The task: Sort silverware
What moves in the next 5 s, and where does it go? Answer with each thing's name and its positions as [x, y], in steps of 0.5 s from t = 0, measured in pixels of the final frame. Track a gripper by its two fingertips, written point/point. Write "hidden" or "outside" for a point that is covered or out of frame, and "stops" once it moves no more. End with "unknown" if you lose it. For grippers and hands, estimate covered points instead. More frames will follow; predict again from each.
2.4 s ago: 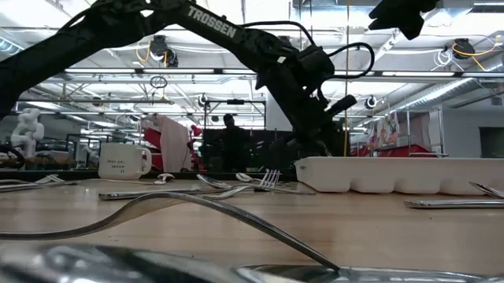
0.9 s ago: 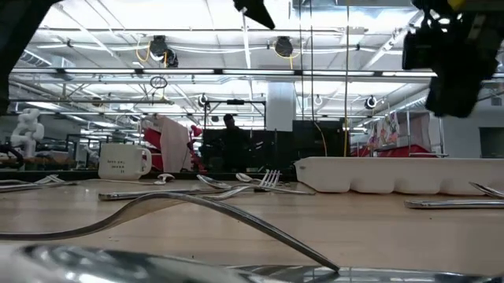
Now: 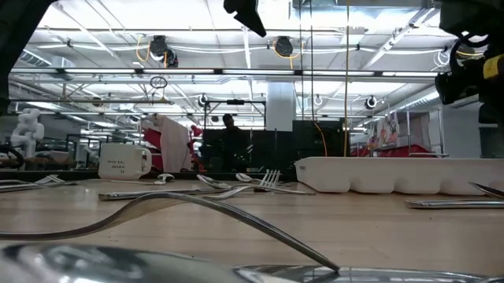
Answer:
robot's left gripper: [264, 36]/[264, 36] [264, 36]/[264, 37] [264, 36]/[264, 37] [265, 36]/[264, 36] [264, 37]/[264, 37] [261, 82]/[262, 82] [252, 136]/[251, 135] [229, 30]/[226, 24] outside stops
robot's right gripper: outside outside outside outside [501, 176]/[502, 177] [427, 96]/[427, 101] [431, 73]/[432, 80] [442, 90]/[443, 95] outside outside outside

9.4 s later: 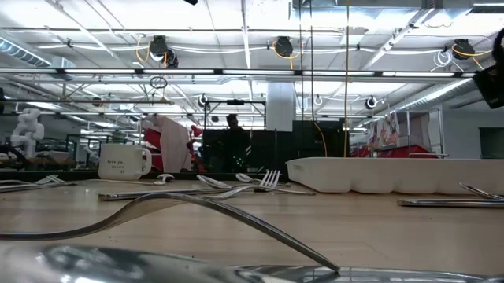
metal spoon: [486, 193] [486, 193] [487, 193] [483, 177] [454, 150] [369, 125] [319, 128] [316, 153] hidden hidden hidden
robot's right gripper: outside outside outside outside outside [358, 126]/[358, 126] [317, 130]/[317, 130] [311, 160]/[311, 160] [317, 176]/[318, 176] [314, 176]/[322, 177] [291, 99]/[297, 104]

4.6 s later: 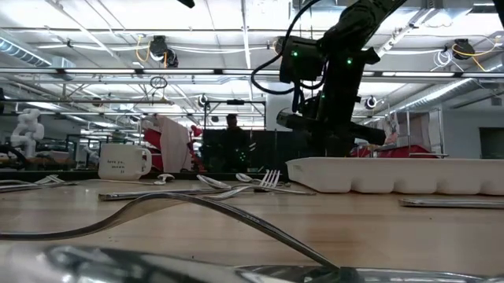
metal spoon: [150, 269] [150, 269] [150, 269] [150, 269] [150, 269] [150, 269] [165, 267] [241, 256] [260, 219] [290, 152] [306, 122]
robot's left gripper: [193, 8]/[191, 5] [196, 6]/[195, 3] outside outside outside outside stops
robot's right gripper: [312, 174]/[321, 175] [311, 91]/[316, 98] [405, 69]/[377, 91] [359, 40]/[334, 94] [461, 108]/[373, 147] outside/[419, 144] outside outside outside [489, 144]/[489, 144] [325, 135]/[325, 135]

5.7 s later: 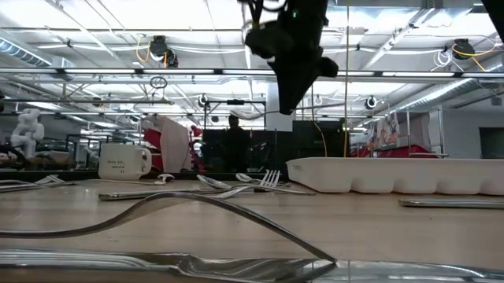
metal spoon: [283, 112] [299, 128] [314, 146] hidden hidden hidden hidden hidden hidden hidden hidden
robot's left gripper: outside outside outside outside outside outside [16, 35]/[7, 26] outside outside outside outside
robot's right gripper: [287, 114]/[287, 114] [300, 128]/[300, 128] [315, 148]/[315, 148] [318, 172]/[318, 172] [314, 172]/[324, 174] [299, 126]/[312, 131] [303, 90]/[315, 99] stops

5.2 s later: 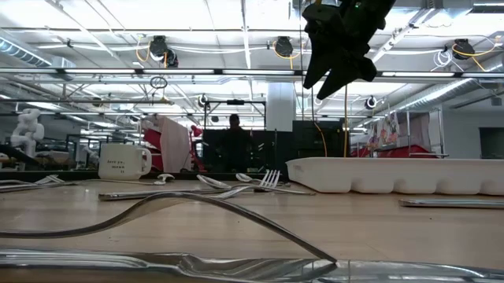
metal spoon: hidden hidden [98, 72] [194, 97] [260, 119] [302, 135] [301, 157] hidden hidden hidden hidden
robot's left gripper: outside outside [78, 101]/[76, 101] [190, 111]/[189, 112] [260, 123]/[259, 123] [307, 131]/[306, 131] [300, 156]/[299, 156] [294, 159]/[293, 160] [304, 156]/[300, 157] [308, 129]/[301, 132] [237, 30]/[237, 27]
robot's right gripper: [305, 89]/[318, 99] [306, 89]/[316, 98] [315, 74]/[314, 88] [323, 62]/[323, 79] [359, 20]/[362, 42] [386, 3]/[389, 27] [380, 15]/[382, 36] [380, 16]/[381, 37] [382, 18]/[382, 37] [388, 27]/[388, 44] [374, 42]/[378, 52]

